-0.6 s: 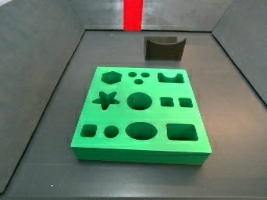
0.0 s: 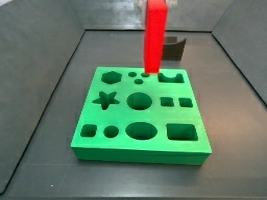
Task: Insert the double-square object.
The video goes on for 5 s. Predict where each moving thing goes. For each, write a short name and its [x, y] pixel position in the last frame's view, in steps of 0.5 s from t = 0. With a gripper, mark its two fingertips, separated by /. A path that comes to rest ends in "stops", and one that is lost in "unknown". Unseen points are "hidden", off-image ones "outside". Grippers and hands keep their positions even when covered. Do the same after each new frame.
red double-square peg: [155, 34] [160, 49] [165, 63] [173, 70] [176, 73] [175, 74] [175, 75] [182, 79] [183, 81] [181, 87] [179, 96]
gripper: [164, 25]/[142, 25] [179, 54]/[158, 53] [181, 60]/[161, 55] [189, 67]/[171, 59] [198, 70]/[183, 61] [192, 76]/[183, 64] [190, 81]/[187, 68] [200, 85]/[196, 72] [200, 85]/[196, 72] [195, 95]/[191, 82] [193, 100]/[189, 88]

